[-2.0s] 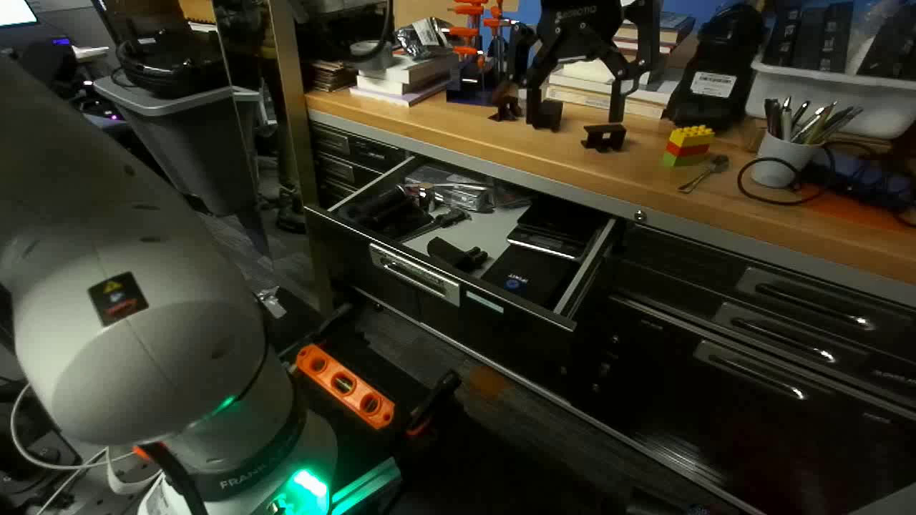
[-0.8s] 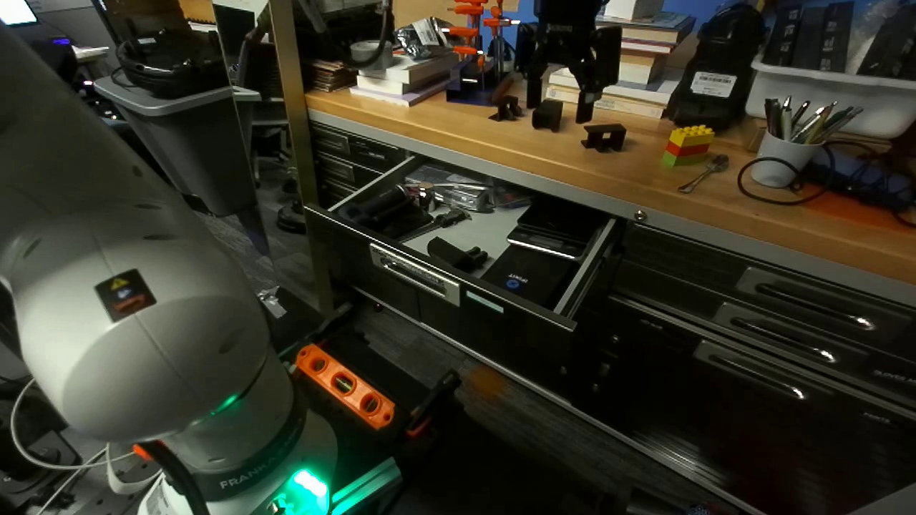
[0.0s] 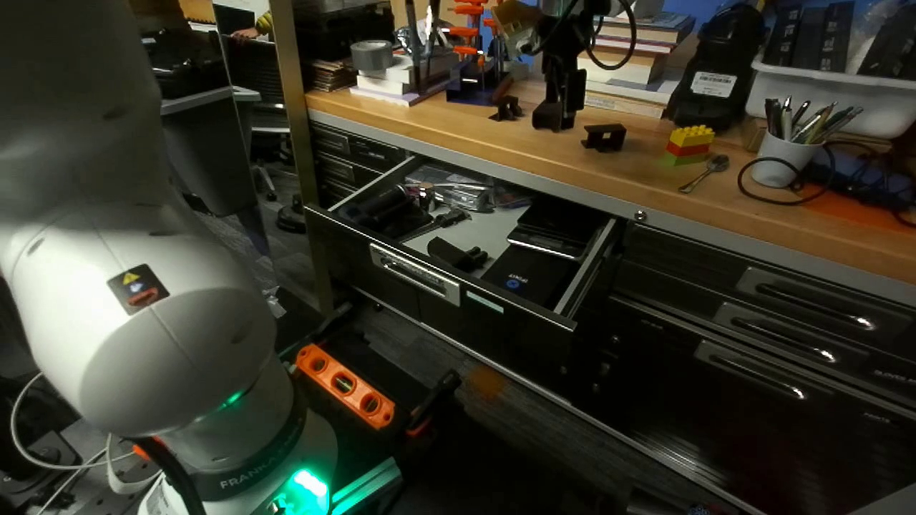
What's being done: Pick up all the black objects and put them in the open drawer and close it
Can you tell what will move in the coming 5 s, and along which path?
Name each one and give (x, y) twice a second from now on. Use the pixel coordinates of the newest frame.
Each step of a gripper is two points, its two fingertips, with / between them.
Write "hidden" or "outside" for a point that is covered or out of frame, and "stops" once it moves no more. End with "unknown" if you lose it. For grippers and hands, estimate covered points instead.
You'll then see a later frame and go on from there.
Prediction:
black flanged bracket: (604, 137) (604, 137) (604, 137) (604, 137) (604, 137) (603, 137) (600, 135) (593, 136) (573, 143) (540, 144) (487, 197)
gripper: (568, 128)/(553, 104) (589, 129)/(578, 105) (610, 132)/(599, 108) (615, 135)/(604, 112) (613, 141)/(602, 119) (609, 145)/(597, 123) (602, 145)/(591, 130) (599, 145)/(592, 138) (578, 153)/(567, 146) (547, 152)/(534, 145) (492, 198)/(481, 190)

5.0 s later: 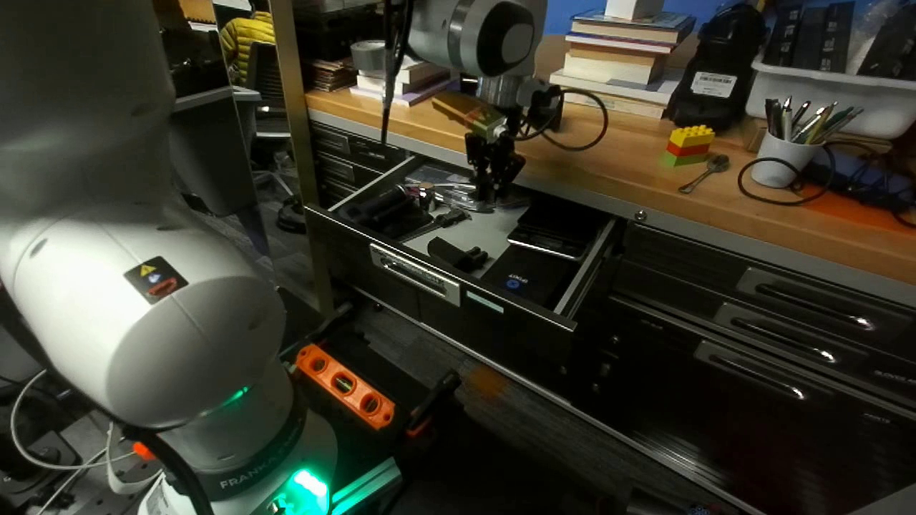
black flanged bracket: (487, 197) (471, 214) (483, 219) (492, 219) stops
gripper: (492, 198)/(481, 190) (477, 217)/(466, 210) (486, 223)/(475, 215) (504, 219)/(493, 211) (504, 219)/(493, 212) (508, 221)/(487, 206) (518, 198)/(488, 181) (531, 133)/(496, 121) (548, 104)/(509, 96) (571, 109)/(530, 105) (580, 117)/(540, 113)

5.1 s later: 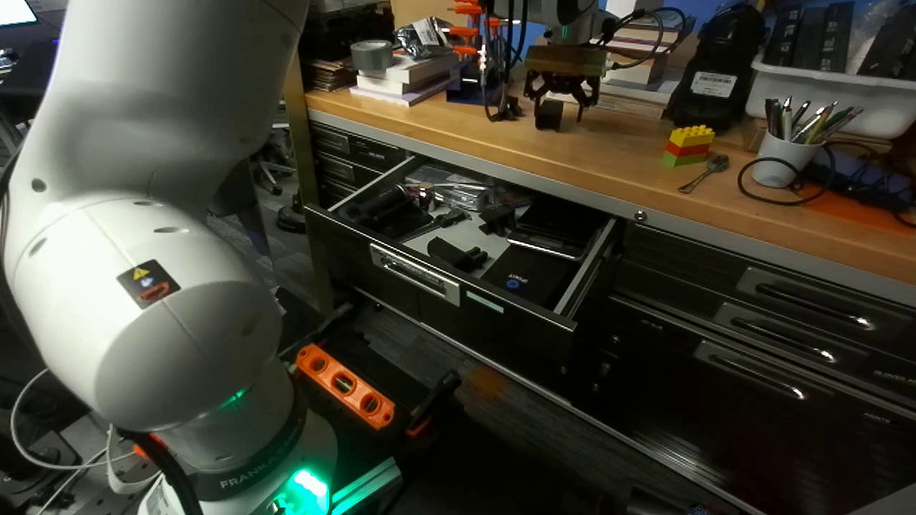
black rounded block: (548, 114) (552, 116) (546, 120) (527, 122) (498, 146) (484, 179) (483, 204) (484, 221) (485, 228) stops
gripper: (578, 120)/(539, 116) (567, 127)/(540, 124) (557, 132)/(537, 128) (539, 136)/(517, 132) (505, 161)/(484, 154) (491, 197)/(472, 188) (494, 222)/(476, 211) (491, 239)/(475, 227) (489, 245)/(476, 232) stops

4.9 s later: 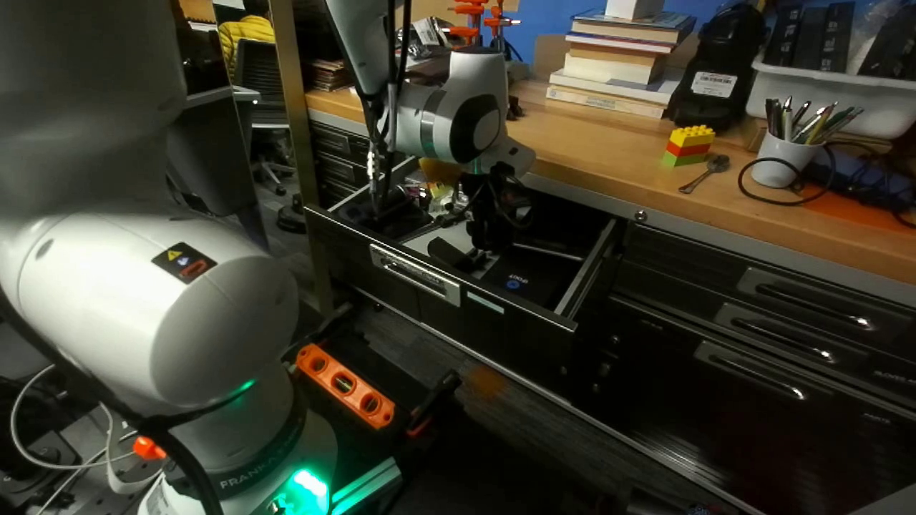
gripper: (488, 248)/(480, 235) (492, 247)/(479, 222) (496, 199)/(476, 176) (507, 127)/(475, 113) (512, 105)/(476, 94) (511, 103)/(475, 93) (517, 108)/(482, 99) (519, 113)/(485, 103) (512, 116)/(481, 107) (500, 115)/(487, 111) (496, 121)/(491, 120)

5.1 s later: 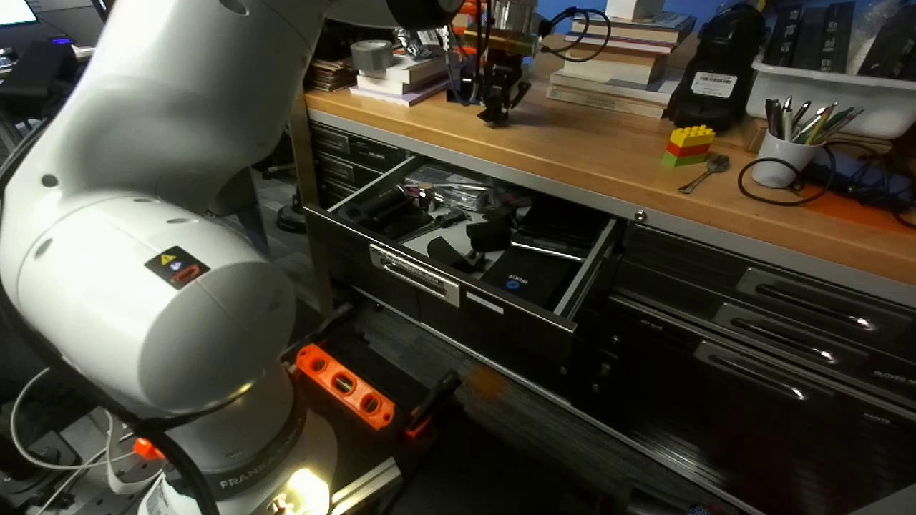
small black clip: (494, 113) (491, 105) (478, 122) (459, 167) (442, 212) (441, 218) (438, 224) (440, 226) stops
gripper: (498, 122)/(492, 121) (497, 118)/(491, 116) (484, 133)/(478, 131) (465, 179)/(459, 176) (451, 215)/(446, 212) (449, 225)/(444, 223) (445, 231)/(441, 228) (447, 232)/(435, 223) (465, 216)/(440, 199) (481, 187)/(463, 175) (474, 233)/(476, 218)

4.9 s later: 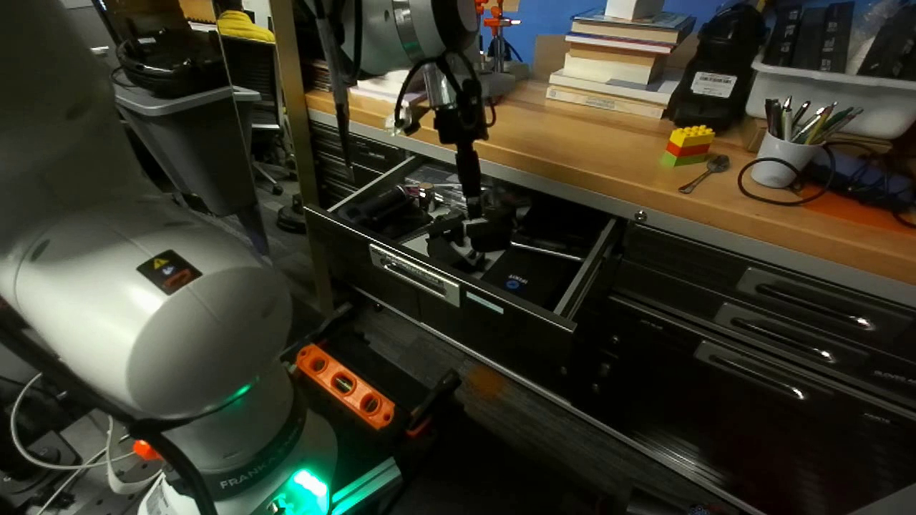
black flanged bracket: (497, 217) (497, 217) (497, 217) (500, 214) (511, 202) hidden hidden hidden hidden hidden hidden
black drawer with silver handle: (464, 248) (464, 248) (464, 248) (467, 244) (478, 236) (497, 222) (505, 216) stops
gripper: (478, 216)/(474, 202) (465, 274)/(479, 256) (453, 308)/(476, 284) (469, 298)/(493, 269) (487, 280)/(505, 246) (499, 241)/(507, 207) (533, 225)/(532, 191) (590, 234)/(586, 204) (547, 236)/(547, 222) (516, 267)/(512, 257) (500, 293)/(495, 281)

